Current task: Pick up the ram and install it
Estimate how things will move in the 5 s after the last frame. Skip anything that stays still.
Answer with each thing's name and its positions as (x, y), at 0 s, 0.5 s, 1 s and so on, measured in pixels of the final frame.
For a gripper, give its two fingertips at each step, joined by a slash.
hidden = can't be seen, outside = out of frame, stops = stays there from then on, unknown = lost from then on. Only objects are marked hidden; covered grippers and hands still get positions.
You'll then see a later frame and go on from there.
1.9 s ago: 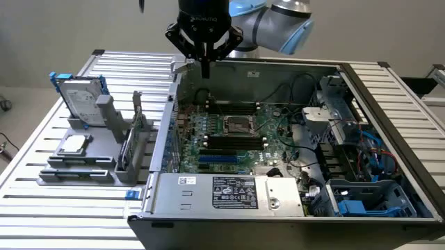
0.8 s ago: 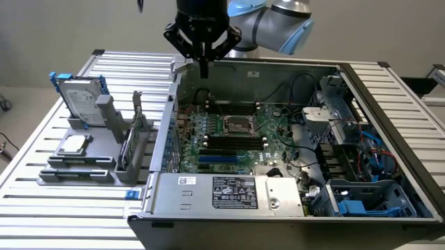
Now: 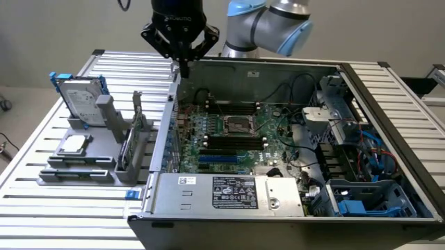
gripper: (187, 74)/(186, 74) (175, 74)/(174, 74) (163, 75)/(163, 75) (151, 75)/(151, 75) (139, 76)/(139, 76) (128, 77)/(128, 77) (117, 79)/(116, 79) (105, 81)/(105, 81) (93, 83)/(93, 83) (82, 85)/(82, 85) (73, 87)/(73, 87)

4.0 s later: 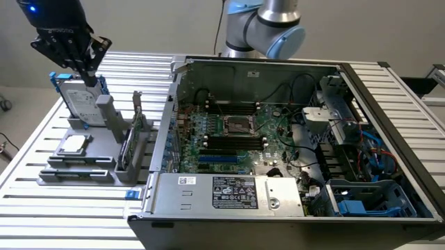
gripper: (93, 83)/(93, 83) (82, 85)/(82, 85) (73, 87)/(73, 87) (68, 90)/(68, 90) (63, 94)/(63, 94) (58, 97)/(58, 97) (53, 101)/(53, 101) (49, 104)/(49, 104) stops

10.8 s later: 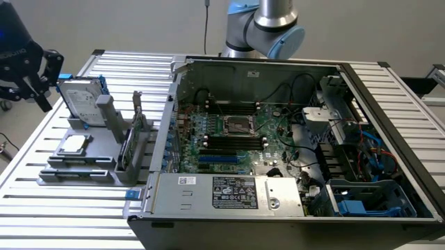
gripper: (46, 108)/(46, 108) (46, 109)/(46, 109) (46, 109)/(46, 109) (47, 109)/(46, 110) (47, 110)/(46, 110) (47, 110)/(47, 110) (47, 111)/(47, 111) (49, 110)/(44, 114) (51, 112)/(42, 122) (53, 116)/(42, 129) (54, 121)/(44, 133)

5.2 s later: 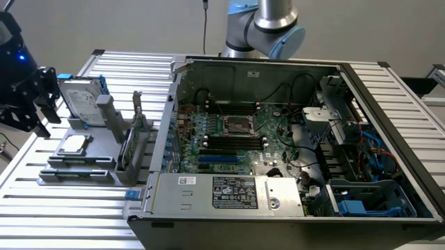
gripper: (55, 122)/(45, 135) (56, 127)/(47, 140) (57, 131)/(48, 144) (58, 136)/(50, 149) (60, 140)/(51, 153) (61, 144)/(53, 158) (63, 148)/(55, 162) (65, 152)/(57, 165) (67, 155)/(60, 168) (70, 158)/(63, 171) (71, 161)/(64, 174)

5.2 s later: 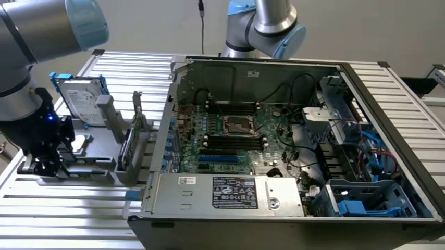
gripper: (71, 162)/(64, 176) (72, 164)/(65, 178) (74, 165)/(67, 179) (75, 166)/(69, 179) (76, 166)/(70, 180) (76, 168)/(70, 181) (77, 168)/(71, 182) (76, 170)/(72, 180) (76, 171)/(73, 179) (76, 172)/(74, 177) (76, 173)/(75, 175)

